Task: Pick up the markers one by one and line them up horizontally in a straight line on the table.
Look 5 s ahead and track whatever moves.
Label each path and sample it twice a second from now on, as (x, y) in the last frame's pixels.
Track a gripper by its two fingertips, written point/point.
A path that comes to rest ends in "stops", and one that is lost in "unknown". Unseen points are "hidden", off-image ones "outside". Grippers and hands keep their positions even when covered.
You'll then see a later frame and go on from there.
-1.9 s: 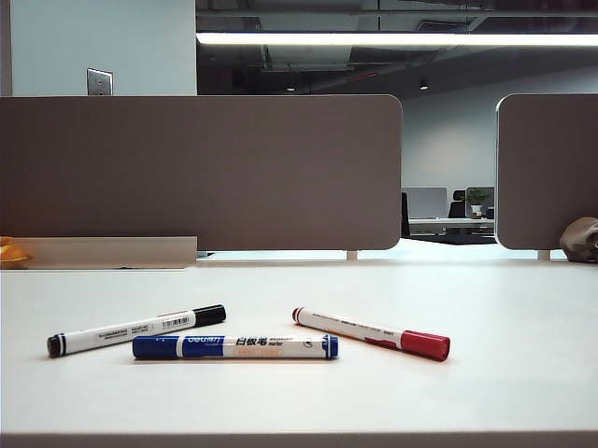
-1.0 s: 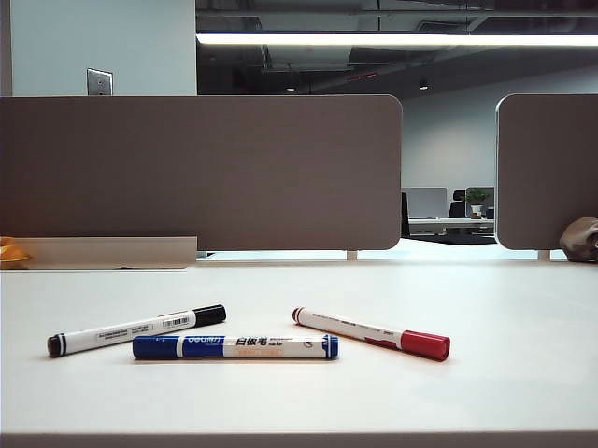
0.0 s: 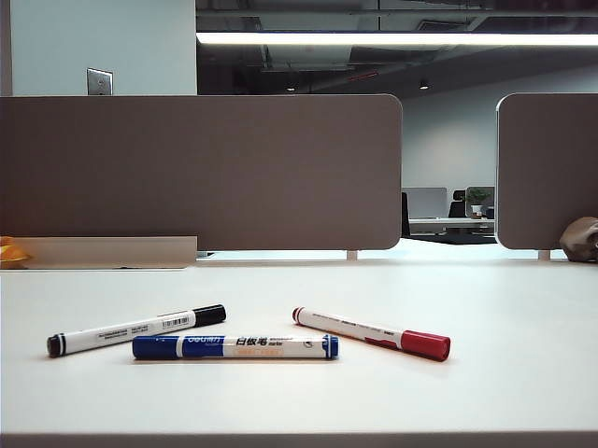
black-capped marker: (136, 330) (136, 330) (136, 330) (136, 330) (136, 330) (136, 330) (135, 330) (129, 326) stops
red-capped marker: (372, 333) (372, 333) (372, 333) (372, 333) (372, 333) (373, 333) (384, 327) (423, 310) (454, 296) (469, 289) (476, 287)
robot's left gripper: outside (129, 105)/(129, 105) (117, 214)/(123, 214) (123, 251)/(135, 250) (135, 286)/(145, 283) (143, 291)/(155, 285) (112, 337)/(124, 337) (119, 332)/(133, 333) stops
robot's right gripper: outside (426, 81)/(426, 81) (389, 240)/(392, 239) (374, 272)/(382, 270) (357, 301)/(366, 298) (341, 301)/(351, 301) (349, 329)/(359, 327) (329, 243)/(339, 239) (421, 243)/(431, 238) (457, 259)/(471, 252) (457, 291)/(471, 281)

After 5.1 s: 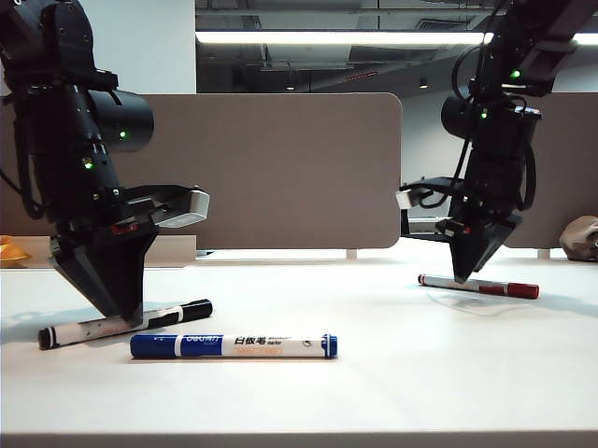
red-capped marker: (478, 287) (472, 289) (479, 287) (473, 289) (471, 289) (475, 287) (478, 286) (477, 288) (476, 289) (475, 290) (463, 294)
robot's left gripper: (118, 329)/(133, 331) (119, 328)/(134, 331) (118, 329)/(133, 331) (118, 329)/(133, 332) (119, 330)/(134, 332) (119, 330)/(135, 332) (119, 330)/(135, 332) (119, 336)/(134, 338) (118, 338)/(133, 341) stops
robot's right gripper: (457, 283)/(471, 272) (452, 263)/(466, 253) (462, 281)/(477, 272) (470, 278)/(486, 269) (463, 280)/(479, 273) (446, 261)/(461, 256) (447, 266)/(462, 261) (449, 288)/(464, 283) (453, 292)/(460, 290) (455, 294)/(460, 293) (431, 300)/(436, 299)

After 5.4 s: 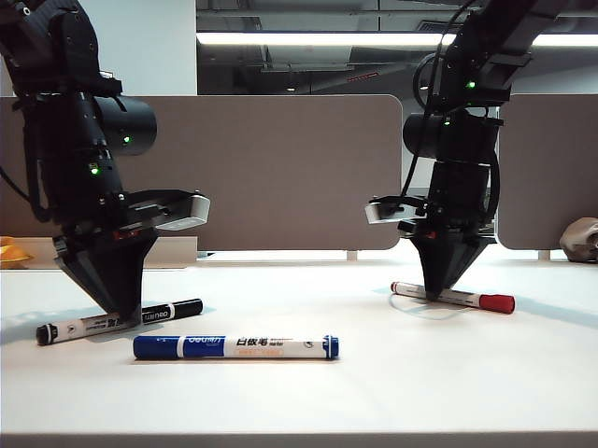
black-capped marker: (120, 321) (120, 321) (120, 322) (110, 323) (110, 324) (112, 322) (113, 321) (114, 320) (97, 323) (59, 332) (14, 345)
red-capped marker: (453, 297) (469, 303) (487, 309) (486, 313) (520, 327) (521, 336) (519, 340) (522, 346) (528, 351) stops
robot's left gripper: (120, 342)/(129, 344) (120, 342)/(129, 344) (116, 344)/(120, 348) (109, 341)/(110, 346) (61, 340)/(60, 346) (84, 337)/(85, 344) (114, 326)/(117, 336) (124, 336)/(125, 340) (113, 338)/(114, 342) (57, 344)/(55, 348) (19, 354)/(13, 359)
robot's right gripper: (435, 304)/(441, 302) (447, 311)/(455, 310) (465, 317)/(472, 315) (461, 318)/(467, 318) (501, 332)/(506, 332) (497, 347)/(500, 347) (494, 345)/(497, 345) (496, 345)/(499, 345) (512, 358)/(514, 358) (512, 362)/(512, 360) (514, 364)/(511, 361)

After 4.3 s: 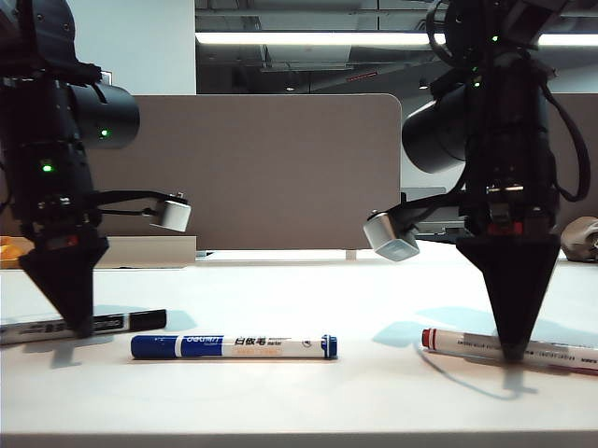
black-capped marker: (74, 328) (30, 340) (3, 349) (11, 348) (22, 345) (18, 345) (7, 350) stops
red-capped marker: (534, 354) (529, 354) (526, 354) (511, 351) (486, 347) (469, 347) (452, 349) stops
robot's left gripper: (81, 340)/(80, 344) (37, 348)/(33, 354) (11, 357)/(4, 362) (28, 357)/(20, 362) (37, 356)/(28, 361) (43, 355)/(35, 359) (28, 356)/(13, 365) (33, 348)/(12, 360) (44, 331)/(25, 344) (53, 304)/(32, 318) (28, 175)/(28, 175)
robot's right gripper: (515, 358)/(516, 357) (512, 364)/(511, 362) (514, 364)/(511, 361) (511, 362)/(507, 358) (461, 361)/(456, 355) (444, 362)/(440, 357) (431, 364)/(427, 359) (429, 367)/(422, 359) (431, 369)/(422, 359) (426, 346)/(417, 334) (422, 234)/(422, 233)

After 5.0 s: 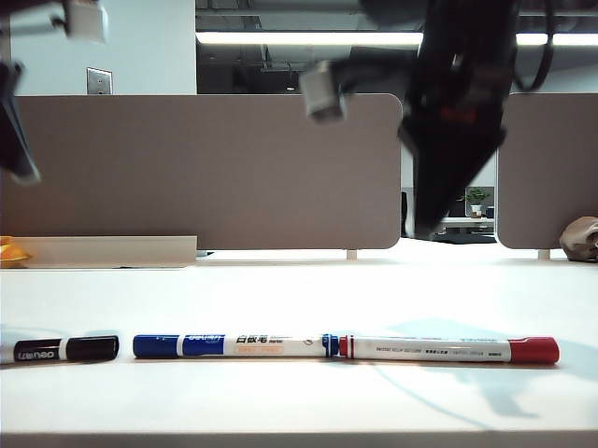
robot's left gripper: (30, 178)/(30, 179) outside outside outside outside outside outside outside outside stops
robot's right gripper: (422, 237)/(422, 237) (384, 0)/(385, 1) outside outside (447, 100)/(448, 100) (465, 170)/(466, 170) (488, 216)/(489, 216) (519, 295)/(521, 294) (524, 297)/(525, 297) (531, 312)/(532, 312) (529, 286)/(530, 285)

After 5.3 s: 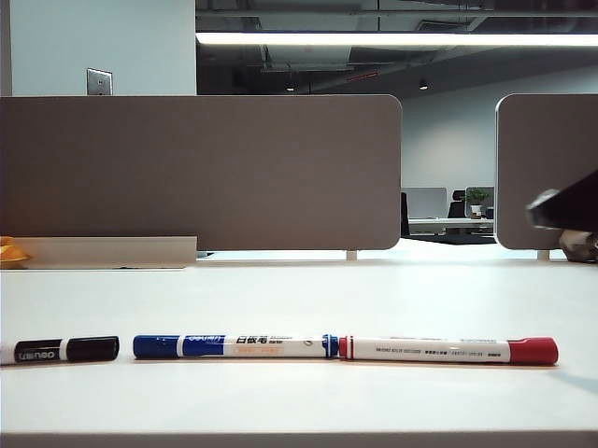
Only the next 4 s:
robot's right gripper: (540, 215)/(542, 215) outside outside outside outside stops

